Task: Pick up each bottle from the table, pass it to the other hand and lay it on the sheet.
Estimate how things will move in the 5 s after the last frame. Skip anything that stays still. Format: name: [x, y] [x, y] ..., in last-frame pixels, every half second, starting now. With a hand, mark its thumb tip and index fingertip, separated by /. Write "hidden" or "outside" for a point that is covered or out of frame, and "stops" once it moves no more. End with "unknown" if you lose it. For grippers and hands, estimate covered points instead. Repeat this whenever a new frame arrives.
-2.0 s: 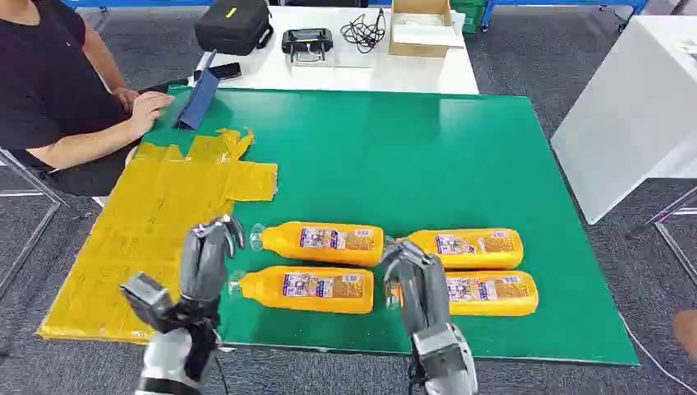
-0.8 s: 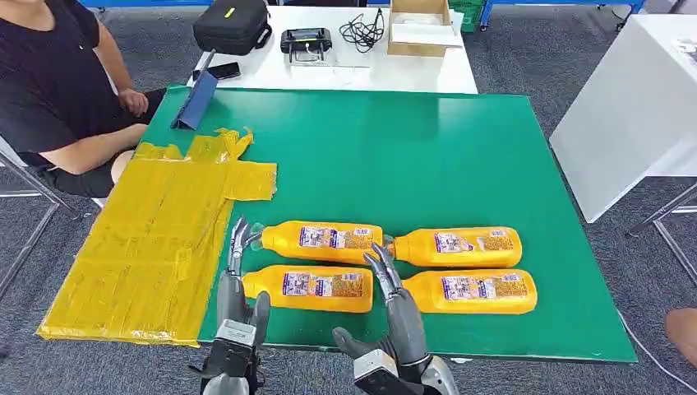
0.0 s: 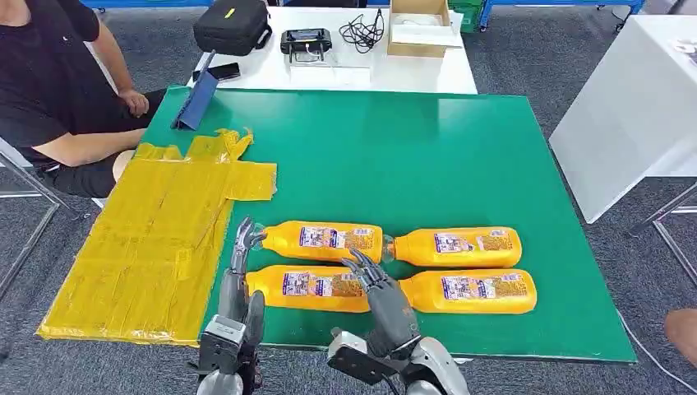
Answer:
orange detergent bottle: [305, 288] [305, 288] [305, 286] [305, 285] [306, 284] [306, 285] [299, 288] [280, 294] [288, 276] [311, 261] [321, 256]
left robot hand: [257, 291]/[249, 217] [252, 288]/[246, 215] [240, 284]/[237, 214] [230, 282]/[228, 213] [222, 285]/[221, 215] [210, 284]/[207, 216] [197, 283]/[198, 219] [172, 282]/[182, 225] [164, 282]/[169, 232] [213, 279]/[195, 223] [239, 282]/[210, 221]
right robot hand: [334, 331]/[342, 260] [325, 304]/[330, 239] [308, 303]/[303, 245] [307, 316]/[286, 261] [312, 322]/[294, 265] [318, 319]/[299, 267] [313, 318]/[298, 270] [298, 329]/[294, 275] [299, 317]/[312, 256] [312, 304]/[339, 240] [320, 299]/[349, 235]

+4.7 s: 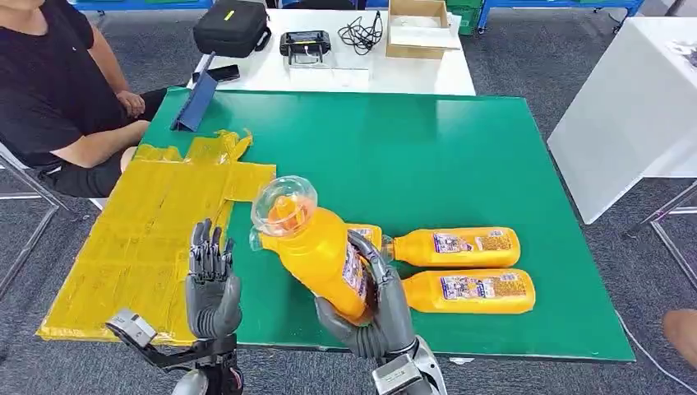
orange detergent bottle: [320, 255] [321, 257] [323, 258] [315, 264] [275, 283] [255, 291] [244, 280] [225, 255] [213, 248] [205, 255] [200, 266]
left robot hand: [233, 277]/[206, 219] [243, 285]/[212, 222] [252, 292]/[219, 225] [260, 297]/[224, 227] [261, 291]/[225, 225] [260, 286]/[229, 234] [260, 276]/[235, 235] [263, 260]/[240, 215] [263, 257]/[247, 213] [259, 264]/[257, 222] [254, 276]/[261, 237]
right robot hand: [318, 299]/[350, 234] [321, 299]/[349, 236] [324, 300]/[348, 238] [321, 304]/[339, 244] [291, 322]/[297, 264] [274, 329]/[274, 271] [279, 321]/[283, 257] [301, 302]/[320, 225] [316, 292]/[340, 211] [328, 287]/[349, 208] [339, 278]/[356, 201]

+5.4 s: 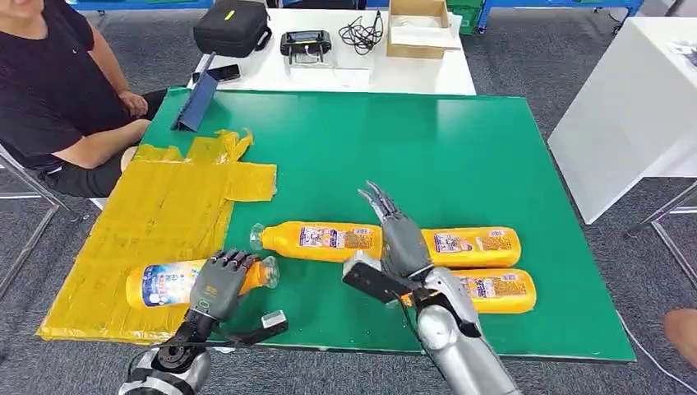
orange detergent bottle: [199, 280] [220, 261] [225, 257] [207, 250] [165, 234] [132, 222] [115, 218] [65, 213] [179, 72] [232, 64] [254, 60]
orange detergent bottle: [318, 242] [323, 241] [323, 240] [322, 238] [322, 237] [322, 236] [321, 237] [321, 238] [318, 242] [301, 258] [298, 251]
left robot hand: [248, 290]/[257, 256] [269, 291]/[278, 239] [267, 301]/[285, 240] [250, 293]/[283, 240] [248, 289]/[285, 236] [246, 285]/[286, 232] [244, 284]/[286, 229] [245, 287]/[285, 234] [241, 287]/[280, 235] [218, 267]/[260, 214] [202, 263]/[242, 205]
right robot hand: [348, 265]/[358, 190] [335, 247]/[344, 190] [317, 253]/[319, 208] [323, 261]/[322, 217] [340, 258]/[348, 213] [350, 257]/[364, 211] [346, 260]/[358, 217] [338, 261]/[344, 217] [331, 267]/[339, 223] [319, 280]/[324, 239] [315, 278]/[321, 238]
human hand on the left: [148, 120]/[155, 127] [154, 121]/[161, 128] [150, 111]/[159, 118] [135, 115]/[143, 125] [119, 164]/[117, 179] [123, 200]/[115, 219] [167, 206]/[160, 231] [74, 189]/[65, 210] [135, 35]/[159, 47] [218, 32]/[235, 41] [227, 51]/[240, 58]

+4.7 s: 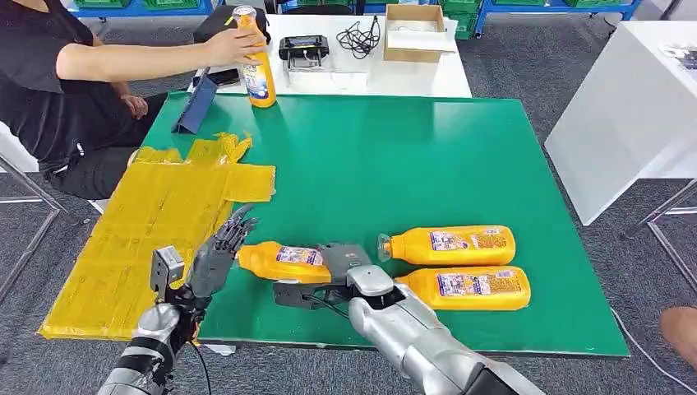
orange detergent bottle: [294, 264] [300, 243] [306, 221] [294, 217] [255, 238] [223, 255] [221, 258] [246, 250] [280, 229] [268, 230] [234, 237]
left robot hand: [209, 260]/[252, 205] [197, 266]/[236, 206] [186, 271]/[220, 206] [189, 275]/[214, 207] [214, 275]/[224, 209] [234, 276]/[233, 217] [237, 277]/[236, 235] [252, 270]/[256, 225] [273, 253]/[290, 203] [275, 252]/[291, 211] [248, 259]/[260, 218]
right robot hand: [314, 285]/[318, 245] [316, 273]/[324, 233] [319, 262]/[330, 221] [307, 263]/[320, 222] [273, 282]/[286, 243] [246, 298]/[259, 261] [247, 299]/[260, 262] [266, 286]/[277, 243] [309, 258]/[314, 200] [347, 247]/[347, 174] [382, 266]/[380, 192]
human hand on the left: [251, 31]/[266, 38] [211, 64]/[223, 71] [171, 98]/[179, 104] [147, 118]/[153, 125] [146, 119]/[153, 125] stops

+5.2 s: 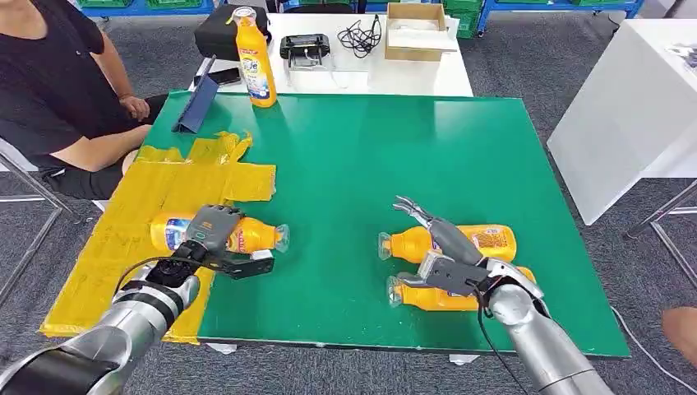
orange detergent bottle: [255, 61] [255, 61] [257, 60] [257, 59] [256, 58] [256, 58] [256, 58] [256, 58] [256, 58] [251, 60] [239, 64]
orange detergent bottle: [217, 234] [202, 235] [209, 235] [216, 240] [224, 245] [161, 222] [130, 216] [74, 187] [121, 73] [236, 62] [239, 81]
orange detergent bottle: [469, 290] [469, 290] [469, 290] [470, 292] [470, 294] [470, 292] [470, 291] [470, 292] [476, 296] [479, 295] [449, 267]
orange detergent bottle: [453, 245] [453, 245] [453, 245] [453, 247] [453, 248] [454, 248] [452, 243] [453, 244] [453, 244] [447, 238] [431, 220]
left robot hand: [233, 254]/[242, 213] [218, 252]/[228, 208] [237, 263]/[236, 201] [211, 262]/[224, 197] [181, 260]/[210, 193] [178, 260]/[207, 193] [172, 258]/[206, 195] [154, 248]/[201, 197] [146, 239]/[198, 191] [155, 218]/[206, 172] [160, 193]/[212, 147]
right robot hand: [397, 277]/[393, 205] [424, 294]/[414, 224] [437, 289]/[426, 222] [449, 309]/[434, 245] [462, 331]/[442, 270] [465, 332]/[448, 271] [469, 327]/[453, 269] [477, 317]/[467, 261] [504, 318]/[496, 270] [513, 320]/[507, 277] [482, 302]/[477, 256]
human hand on the left: [149, 124]/[156, 131] [149, 125]/[156, 132] [151, 122]/[158, 129] [170, 163]/[168, 177] [190, 206]/[180, 228] [139, 197]/[133, 220] [163, 200]/[155, 221] [71, 163]/[71, 185] [72, 50]/[99, 56] [207, 51]/[224, 53] [172, 84]/[182, 74]
human hand on the right: [131, 111]/[141, 119] [132, 111]/[142, 119] [134, 110]/[144, 119] [133, 110]/[143, 118] [132, 109]/[142, 118] [133, 108]/[142, 117] [132, 108]/[142, 117] [132, 108]/[142, 117] [132, 108]/[142, 116] [125, 108]/[135, 113] [107, 108]/[117, 113]

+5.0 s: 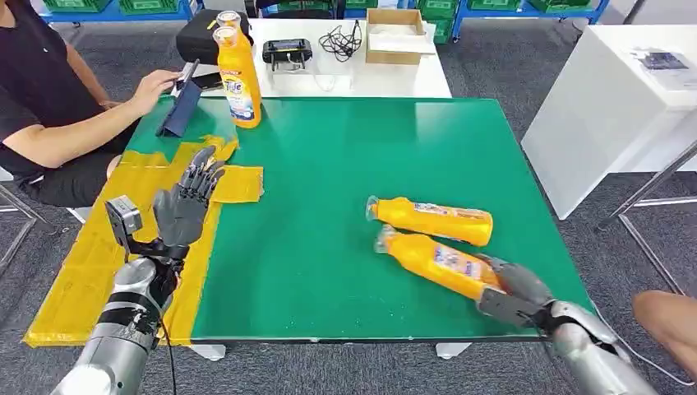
orange detergent bottle: [239, 64] [249, 55] stops
orange detergent bottle: [239, 81] [249, 71] stops
orange detergent bottle: [449, 267] [372, 204] [356, 201] [326, 214] [282, 220] [277, 230] [278, 241] [266, 255] [271, 270] stops
orange detergent bottle: [431, 220] [443, 230] stops
left robot hand: [160, 193]/[212, 147] [180, 202]/[224, 164] [205, 222]/[227, 163] [233, 237]/[227, 157] [256, 249]/[243, 160] [269, 268]/[259, 171] [273, 277]/[261, 176] [277, 279]/[261, 177] [286, 291]/[283, 202] [289, 296]/[285, 232] [295, 290]/[289, 229]
right robot hand: [482, 302]/[477, 256] [391, 263]/[409, 201] [375, 263]/[394, 202] [350, 276]/[369, 213] [320, 278]/[329, 212] [317, 285]/[322, 221] [317, 295]/[320, 232] [298, 315]/[306, 251] [292, 331]/[301, 271] [292, 332]/[302, 271] [300, 320]/[304, 258]
human hand on the left: [172, 84]/[182, 74] [168, 92]/[180, 83] [166, 96]/[183, 92] [162, 101]/[171, 94] stops
human hand on the right: [107, 108]/[117, 113] [122, 99]/[132, 106] stops

